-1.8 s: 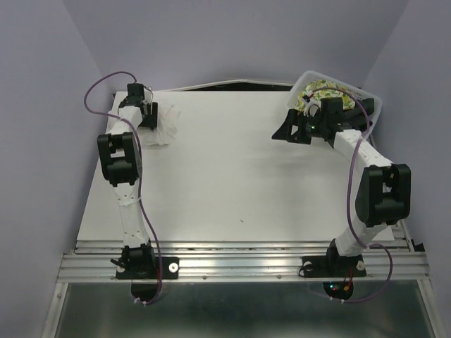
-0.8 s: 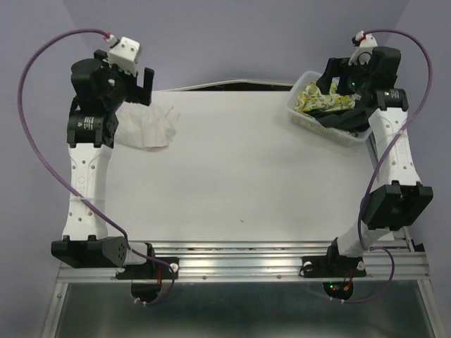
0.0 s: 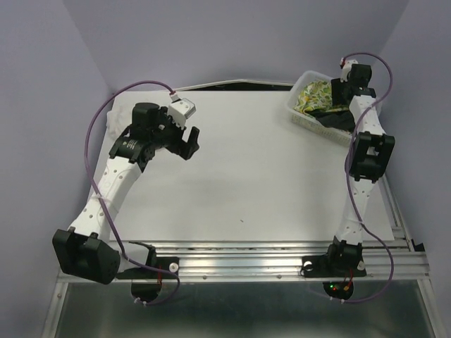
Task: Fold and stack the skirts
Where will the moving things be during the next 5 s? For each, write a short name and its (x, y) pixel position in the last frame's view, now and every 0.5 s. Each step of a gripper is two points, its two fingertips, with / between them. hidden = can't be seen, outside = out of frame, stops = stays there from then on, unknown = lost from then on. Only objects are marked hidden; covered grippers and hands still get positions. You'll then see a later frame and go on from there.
lemon-print skirt: (324, 97) (324, 94) (320, 79) (313, 67) (294, 74) (273, 110) (260, 148) (266, 145) (273, 138) (272, 130) (256, 131)
robot's left gripper: (180, 133)/(199, 147) (180, 129)/(199, 142) (175, 126)/(196, 137) (156, 122)/(178, 128) (156, 121)/(178, 126) (162, 121)/(182, 129) (181, 143)/(197, 158) (204, 160)/(216, 174) (224, 169)/(233, 184) (233, 167)/(233, 167) (193, 127)/(193, 127)
robot's right gripper: (339, 100)/(354, 98) (354, 81)/(354, 81) (369, 17)/(369, 17) outside outside outside (281, 97)/(281, 97) (285, 91)/(285, 91) (288, 79)/(288, 79) (296, 63)/(296, 63) (339, 71)/(339, 71)

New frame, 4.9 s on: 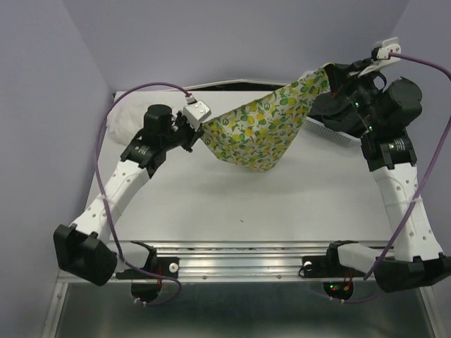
lemon-print skirt: (259, 125) (248, 151) (244, 165) (235, 168) (235, 168) (235, 168) (235, 168) (235, 168) (236, 163) (237, 151) (237, 151)
robot's left gripper: (203, 132)/(203, 132) (177, 154)/(177, 154) (194, 151)/(194, 151) (179, 113)/(195, 121) (208, 178)/(213, 190) (228, 198)/(232, 211) (223, 193)/(228, 209) (220, 197)/(225, 213) (219, 198)/(219, 198) (206, 160)/(206, 160) (209, 157)/(209, 157)
robot's right gripper: (330, 61)/(330, 61) (334, 117)/(334, 117) (300, 112)/(300, 112) (279, 101)/(297, 94) (282, 169)/(288, 166) (281, 185)/(286, 183) (282, 182)/(287, 179) (279, 181)/(285, 179) (278, 180)/(284, 177) (274, 163)/(280, 161) (244, 177)/(248, 174)

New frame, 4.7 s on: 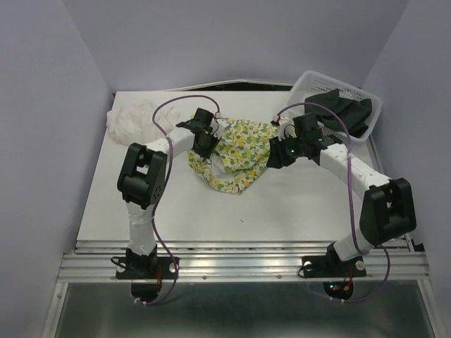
lemon-print skirt: (237, 151) (237, 151) (237, 151) (237, 151) (238, 146) (245, 158) (247, 161) stops
robot's left gripper: (209, 157)/(209, 157) (210, 157)/(210, 157) (209, 157)/(209, 157) (209, 157)/(209, 157) (205, 156)/(205, 156) (194, 158)/(198, 161) (195, 172)/(204, 180) (196, 175)/(206, 182) stops
robot's right gripper: (266, 165)/(271, 162) (236, 175)/(242, 171) (231, 171)/(239, 165) (234, 174)/(239, 170) (255, 165)/(255, 165) (272, 188)/(272, 188) (261, 188)/(267, 182) (255, 189)/(260, 181) (254, 191)/(259, 181) (255, 187)/(259, 177) (253, 192)/(256, 182)

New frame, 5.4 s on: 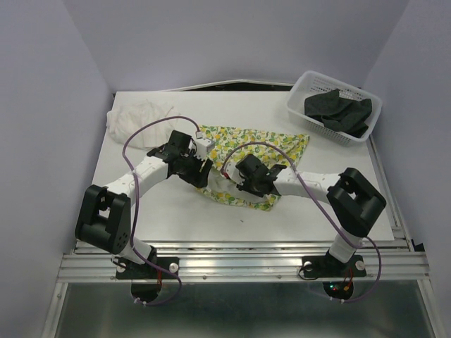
lemon-print skirt: (248, 163) (247, 163) (246, 162) (245, 162) (245, 161) (245, 159) (246, 151) (248, 152) (250, 160) (252, 165) (252, 165)
robot's left gripper: (195, 177)/(207, 185) (194, 178)/(196, 179) (194, 164)/(194, 164) (188, 166)/(199, 186) (212, 181)/(220, 202) (207, 172)/(216, 192) (203, 153)/(215, 171) (198, 154)/(205, 174) (202, 157)/(211, 178) (203, 193)/(201, 213) (213, 194)/(212, 198)
robot's right gripper: (258, 187)/(260, 183) (268, 167)/(268, 167) (289, 155)/(289, 155) (282, 170)/(282, 170) (278, 162)/(278, 162) (276, 165)/(276, 165) (278, 165)/(278, 165) (284, 153)/(284, 153) (281, 166)/(281, 166) (288, 186)/(288, 186) (292, 180)/(292, 180)

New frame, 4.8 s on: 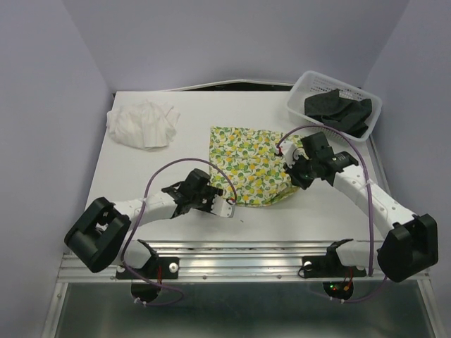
lemon-print skirt: (253, 165) (251, 163) (253, 157) (254, 153) (255, 153) (255, 153) (253, 158) (251, 163) stops
robot's left gripper: (211, 191)/(209, 200) (214, 201)/(214, 201) (218, 202)/(213, 213) (226, 190)/(223, 205) (226, 190)/(225, 205) (231, 196)/(230, 211) (229, 197)/(229, 198) (210, 189)/(210, 189) (204, 167)/(204, 167) (200, 169)/(200, 169) (200, 168)/(200, 168)
robot's right gripper: (293, 183)/(293, 183) (286, 164)/(286, 164) (283, 139)/(283, 139) (282, 130)/(282, 130) (284, 129)/(284, 129) (286, 128)/(286, 128) (286, 128)/(286, 128) (291, 145)/(291, 145) (280, 138)/(293, 128) (275, 149)/(283, 141) (251, 163)/(256, 156)

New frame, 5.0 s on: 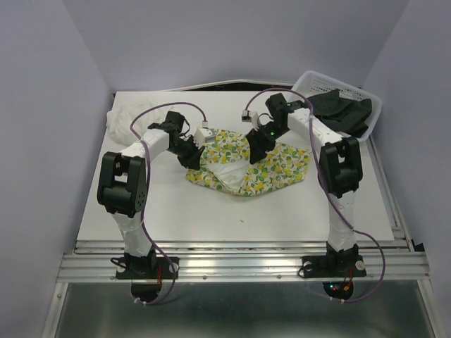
lemon-print skirt: (249, 164) (249, 164) (248, 142) (246, 123) (250, 157) (246, 183) (242, 182) (240, 174) (240, 174) (229, 183) (220, 191)
robot's left gripper: (200, 168)/(200, 168) (200, 168)/(200, 168) (185, 130)/(185, 130) (172, 101)/(172, 101) (167, 162)/(167, 162) (181, 160)/(181, 160) (198, 138)/(198, 138) (181, 125)/(192, 132) (183, 162)/(192, 167) (196, 165)/(201, 168) (218, 141)/(224, 145)
robot's right gripper: (251, 163)/(256, 156) (257, 160)/(257, 160) (302, 107)/(302, 107) (321, 84)/(321, 84) (325, 133)/(325, 133) (310, 138)/(310, 138) (299, 136)/(299, 136) (293, 127)/(306, 122) (269, 155)/(274, 150) (272, 192)/(276, 187) (250, 167)/(255, 161)

